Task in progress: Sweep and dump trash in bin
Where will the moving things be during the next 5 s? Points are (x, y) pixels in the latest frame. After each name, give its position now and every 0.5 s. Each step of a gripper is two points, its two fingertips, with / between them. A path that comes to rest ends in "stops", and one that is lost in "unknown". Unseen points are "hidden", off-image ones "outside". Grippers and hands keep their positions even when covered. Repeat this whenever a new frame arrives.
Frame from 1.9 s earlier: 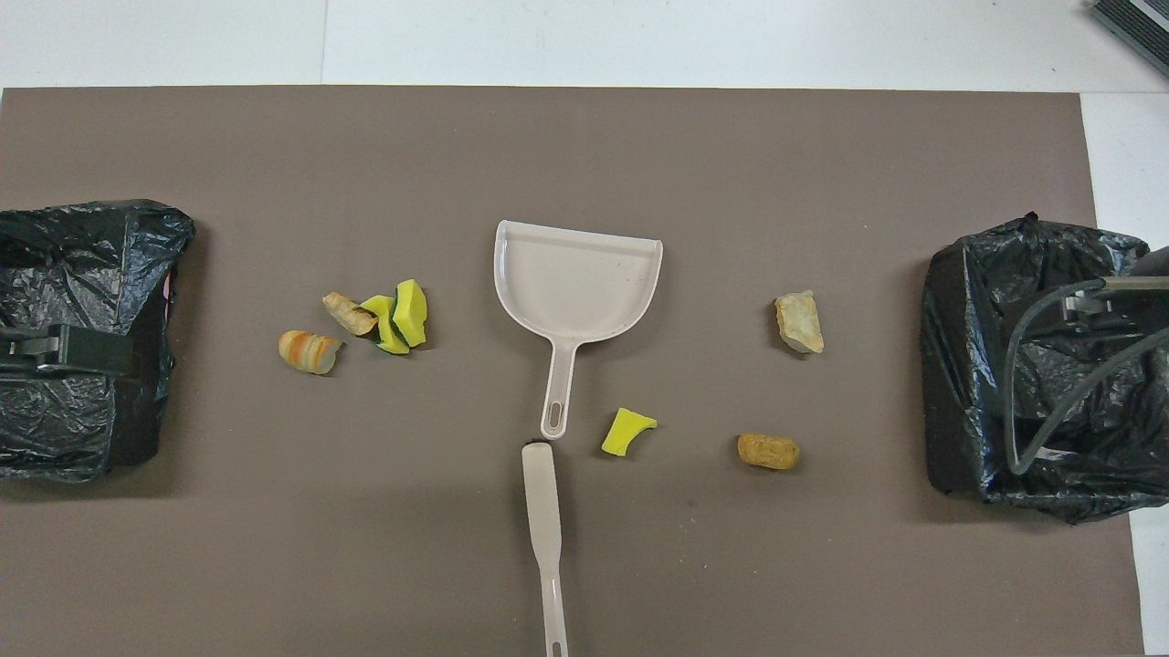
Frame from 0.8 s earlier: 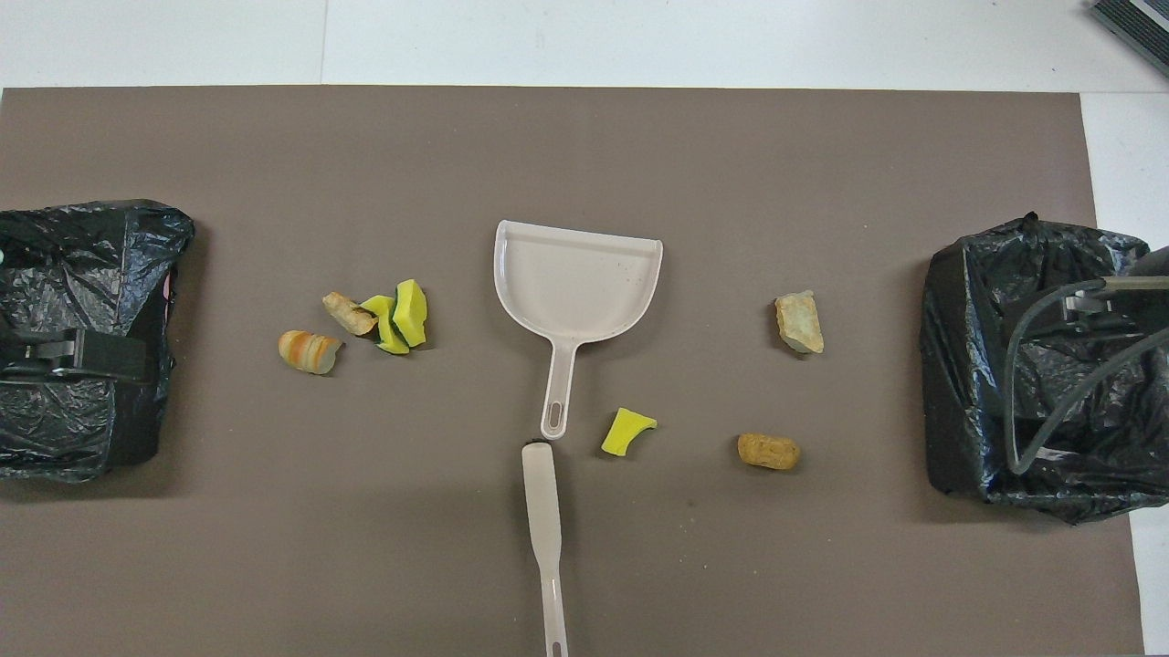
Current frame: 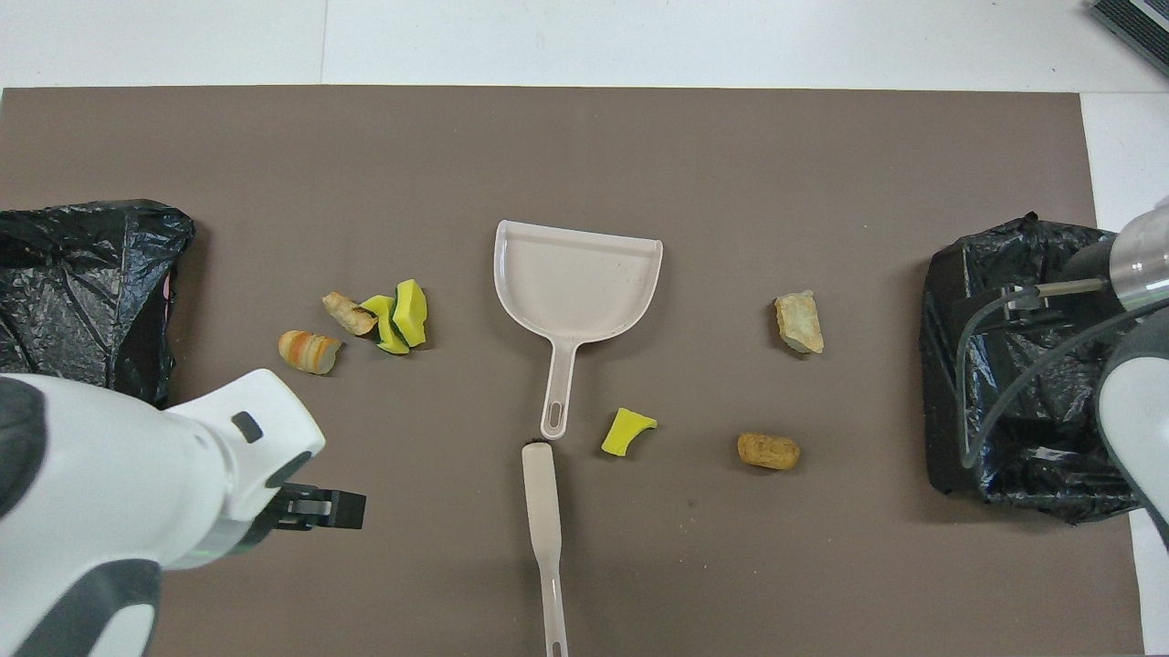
beige hand brush: (546, 542) (546, 542) (546, 542) (546, 542) (546, 542) (546, 542) (533, 542) (470, 542) (426, 540) (325, 498) (220, 398)
robot's left gripper: (335, 507)/(238, 501) (489, 539)/(400, 547) (588, 605)/(513, 610) (596, 609)/(525, 613) (588, 607)/(527, 609) (575, 607)/(533, 608) (553, 597)/(534, 597) (480, 611)/(459, 609) (339, 592)/(316, 588) (208, 497)/(186, 495) (193, 430)/(171, 430)
robot's right gripper: (1053, 320)/(959, 326) (950, 322)/(870, 326) (810, 325)/(735, 324) (718, 342)/(644, 336) (684, 347)/(610, 341) (677, 344)/(603, 338) (669, 345)/(595, 339) (665, 340)/(591, 333) (617, 358)/(545, 348) (582, 387)/(531, 383) (580, 384)/(554, 383)

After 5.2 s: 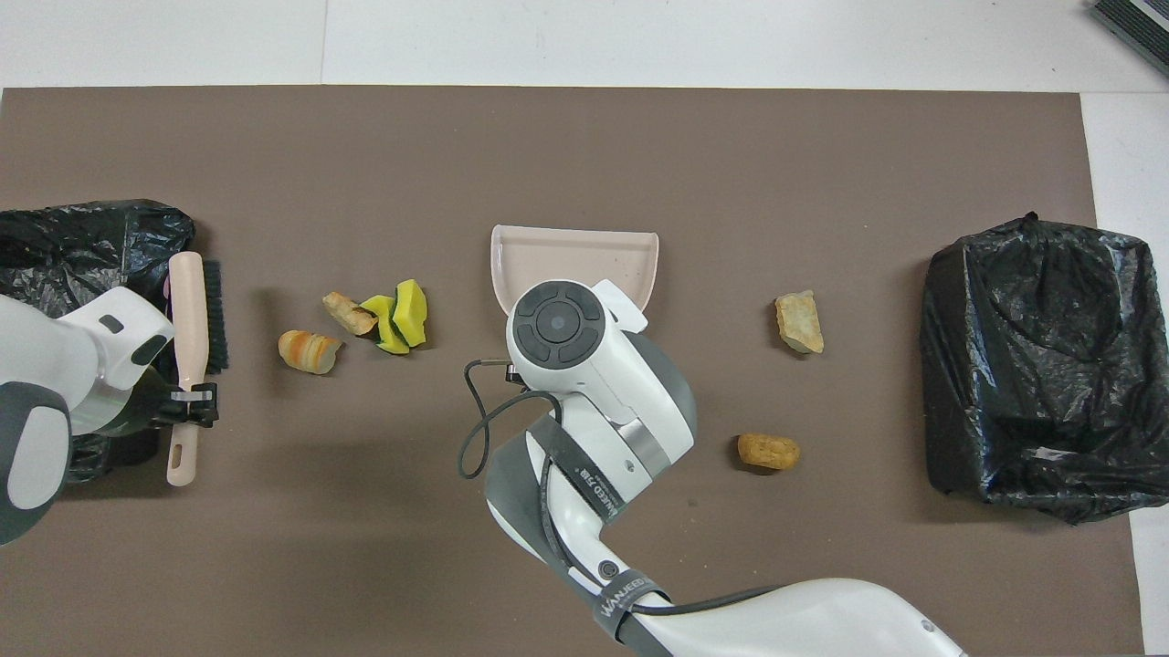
beige dustpan: (574, 305) (572, 283) (595, 268) (590, 292) (583, 322) (563, 335) stops
beige hand brush: (190, 358) (226, 374) (246, 387) (275, 378) (347, 372) (456, 387) (467, 389) (434, 385) (381, 409) (423, 424) (461, 408)
striped bread roll: (309, 350) (309, 350) (309, 350) (325, 349) (382, 350) (457, 349) (457, 350) (437, 361) (431, 366) (454, 365) (502, 372)
golden bread piece: (349, 312) (349, 312) (349, 312) (349, 312) (386, 308) (482, 321) (489, 323) hidden (387, 291) stops
yellow and green sponge: (398, 316) (398, 316) (398, 316) (398, 316) (432, 319) (504, 330) (506, 330) (478, 328) (474, 331) (489, 330) (512, 326)
robot's left gripper: (207, 417)/(186, 420) (247, 425)/(227, 431) (276, 436)/(256, 440) (330, 428)/(311, 431) (404, 419)/(386, 420) (476, 442)/(458, 441) (492, 437)/(473, 436) (387, 455)/(367, 459) (372, 462)/(354, 467) (460, 487)/(442, 489) (496, 462)/(477, 463)
robot's right gripper: (580, 383)/(557, 383) (622, 362)/(599, 370) (682, 332)/(666, 349) (677, 325)/(672, 348) (665, 320)/(665, 343) (649, 324)/(649, 347) (642, 325)/(641, 348) (648, 320)/(648, 342) (651, 315)/(652, 338) stops

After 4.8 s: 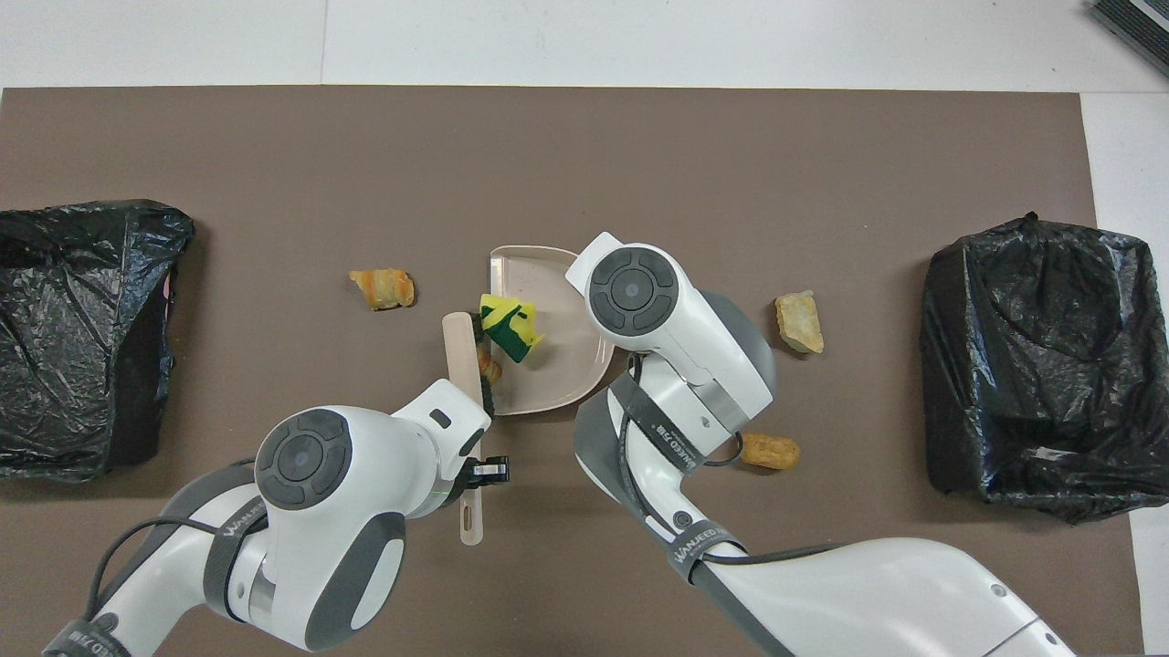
beige dustpan: (564, 328) (562, 341) (567, 351) (572, 354) (572, 354) (572, 353) (575, 348) (583, 341) (584, 331) (588, 325) (633, 289)
beige hand brush: (466, 420) (453, 388) (367, 350) (328, 325) (375, 329) (423, 350) (495, 389) (497, 398) (485, 404) (468, 402) (391, 390)
striped bread roll: (488, 363) (526, 387) (532, 389) (529, 387) (533, 392) (538, 393) (554, 396) (562, 390) (561, 381) (565, 375) (612, 344)
golden bread piece: (382, 287) (382, 287) (382, 287) (386, 285) (412, 288) (461, 305) (543, 339) (559, 340) (556, 331) (559, 325) (604, 293)
yellow and green sponge: (510, 327) (517, 324) (523, 326) (524, 328) (524, 328) (537, 333) (587, 349) (600, 345) (601, 334) (607, 329) (656, 296)
robot's left gripper: (487, 476)/(468, 478) (505, 440)/(486, 443) (385, 410)/(366, 414) (330, 370)/(310, 370) (391, 390)/(372, 387) (502, 443)/(484, 441) (515, 449)/(496, 449) (493, 454)/(473, 454) (486, 455)/(467, 455) (414, 421)/(393, 422) (384, 441)/(362, 440)
robot's right gripper: (656, 312)/(657, 335) (653, 321)/(656, 344) (658, 325)/(661, 348) (663, 328)/(666, 350) (663, 328)/(666, 350) (662, 327)/(665, 349) (667, 324)/(669, 346) (680, 316)/(682, 339) (677, 310)/(679, 333) (681, 307)/(683, 330) (748, 264)/(750, 287)

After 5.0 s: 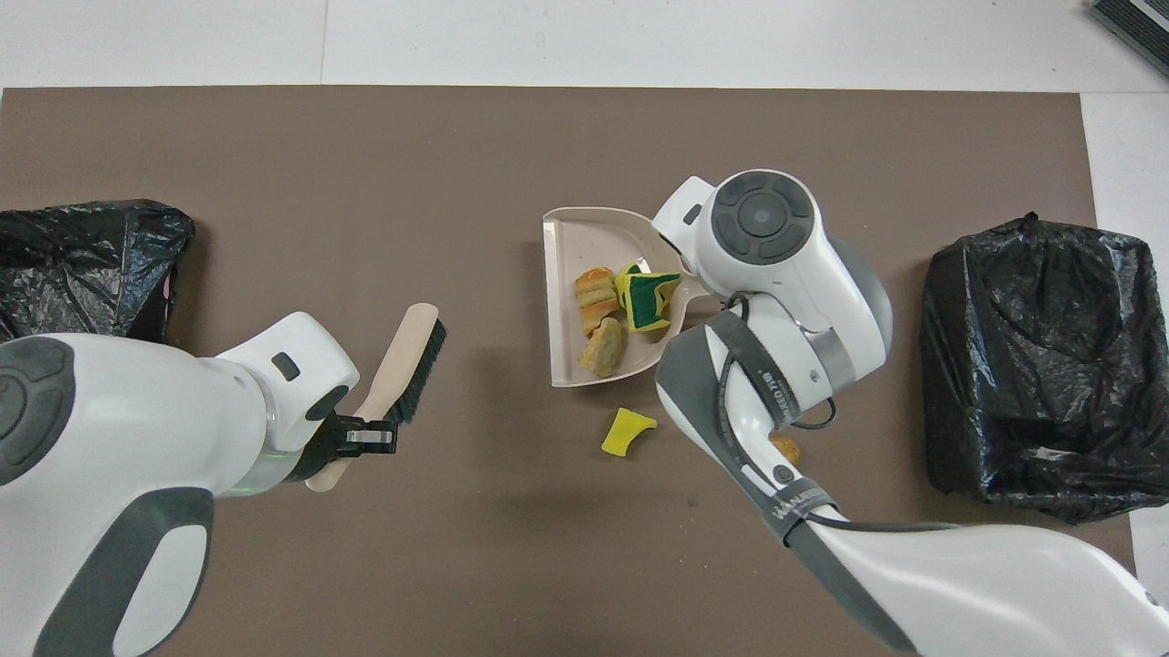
beige dustpan: (625, 292) (721, 263) (893, 245) (1035, 252) (1111, 313) (1131, 334) (1131, 328) (1147, 327) (1152, 330) (1144, 330) (1070, 329)
beige hand brush: (387, 389) (434, 407) (540, 450) (551, 478) (549, 481) (552, 480) (555, 475) stops
striped bread roll: (603, 347) (703, 320) (879, 303) (1013, 312) (1091, 359) (1099, 377) (1051, 402) (1052, 455) (1054, 465) stops
golden bread piece: (595, 296) (692, 267) (868, 252) (1002, 257) (1080, 309) (1095, 328) (1040, 321) (1009, 321) (1005, 321) (1005, 321) hidden
yellow and green sponge: (647, 299) (747, 267) (926, 250) (1066, 257) (1141, 311) (1160, 333) (1135, 328) hidden (1085, 347) (1067, 354) hidden
robot's left gripper: (383, 438)/(362, 437) (456, 459)/(436, 459) (548, 485)/(528, 485) (565, 529)/(546, 530) (561, 538)/(544, 540) (564, 538)/(556, 539) (563, 523)/(541, 526) (585, 517)/(517, 525) (569, 488)/(498, 502) (431, 422)/(351, 439) (266, 417)/(181, 427)
robot's right gripper: (737, 268)/(739, 292) (870, 230)/(873, 256) (1026, 222)/(1030, 248) outside outside outside outside outside outside outside outside

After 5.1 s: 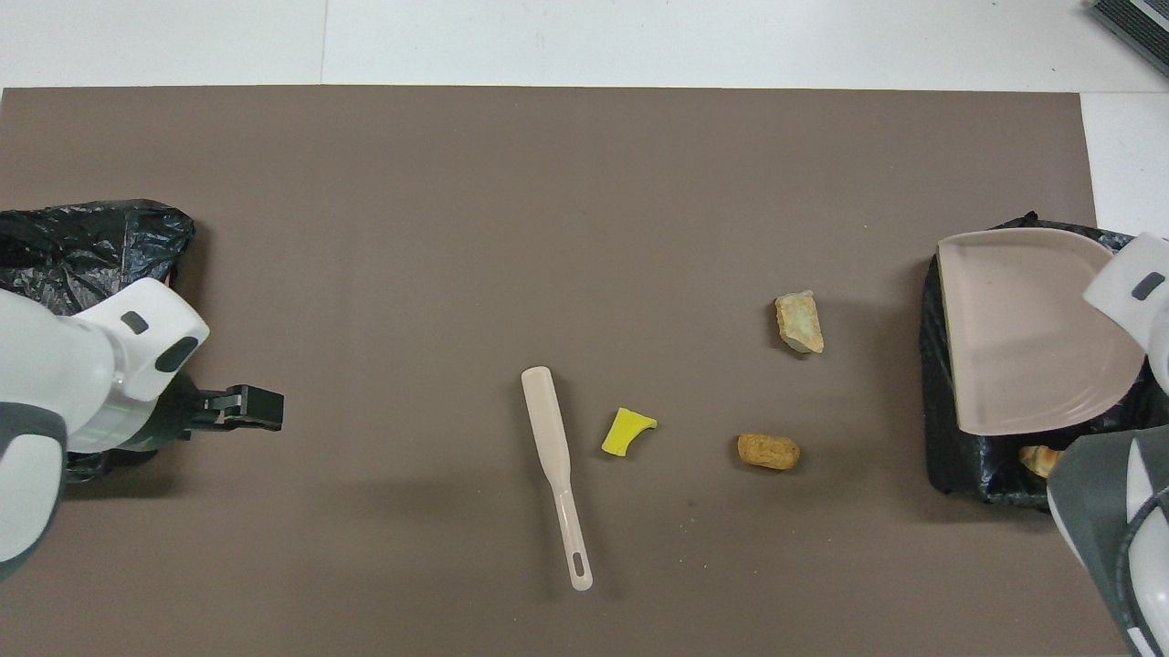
beige dustpan: (1052, 328) (990, 298) (817, 213) (701, 227) (605, 246) (591, 245) stops
robot's left gripper: (241, 412)/(156, 421) (121, 376)/(16, 386) (98, 354)/outside stops
robot's right gripper: outside (1035, 316)/(1018, 339) (876, 305)/(852, 317) (722, 325)/(698, 328) (611, 346)/(587, 346) (602, 339)/(580, 338) (604, 325)/(565, 324) (622, 310)/(555, 307) (645, 377)/(571, 381) (625, 473)/(553, 490) (610, 508)/(545, 528)

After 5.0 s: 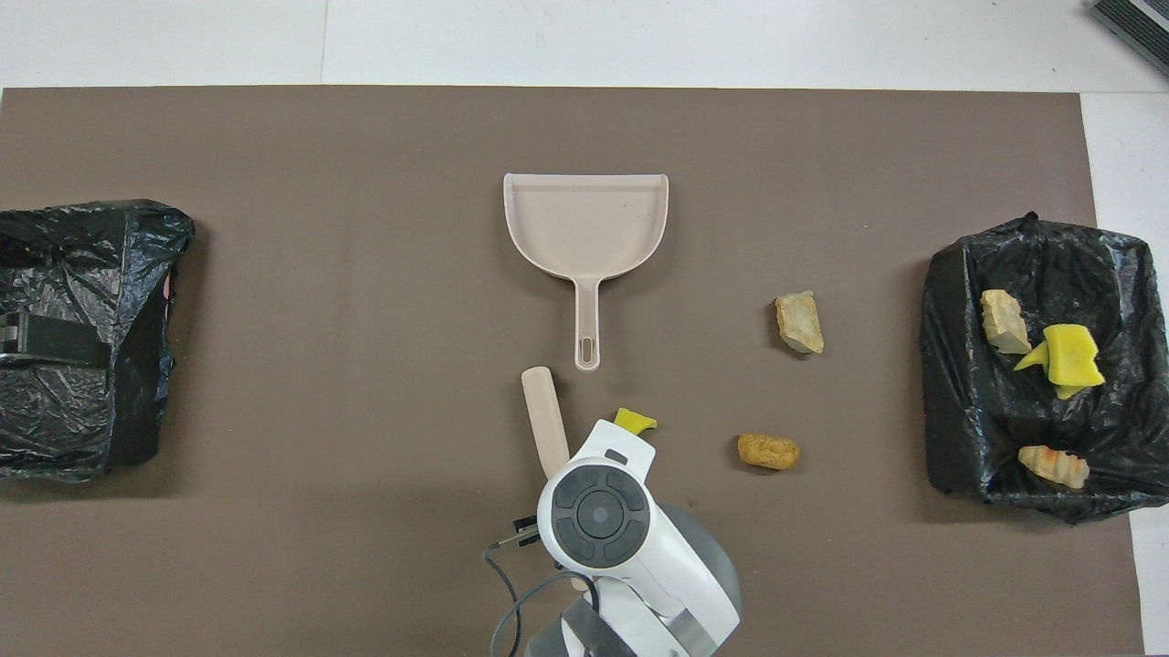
beige hand brush: (555, 471) (555, 471) (555, 471) (554, 473) (582, 462) (706, 396) (830, 351) (878, 326) (845, 357) (792, 386) (785, 391)
pale tan bread chunk: (798, 321) (798, 321) (798, 321) (798, 321) (798, 321) (798, 321) (798, 321) (798, 321) (777, 340) (732, 380) (723, 385)
robot's left gripper: (98, 354)/outside (98, 355)/outside (103, 356)/outside (103, 332)/outside (217, 311)/(118, 309) (410, 340)/(326, 327) (567, 336)/(492, 332) (604, 320)/(536, 317) (627, 324)/(560, 320) (618, 335)/(572, 332) (580, 331)/(556, 331)
robot's right gripper: (610, 508)/(545, 528) (599, 517)/(555, 532) (586, 527)/(560, 538) (583, 532)/(565, 541) (615, 525)/(594, 533) (747, 467)/(723, 471) (869, 418)/(845, 420) (914, 379)/(892, 384) (916, 396)/(902, 410) (838, 438)/(826, 453) (841, 437)/(829, 452)

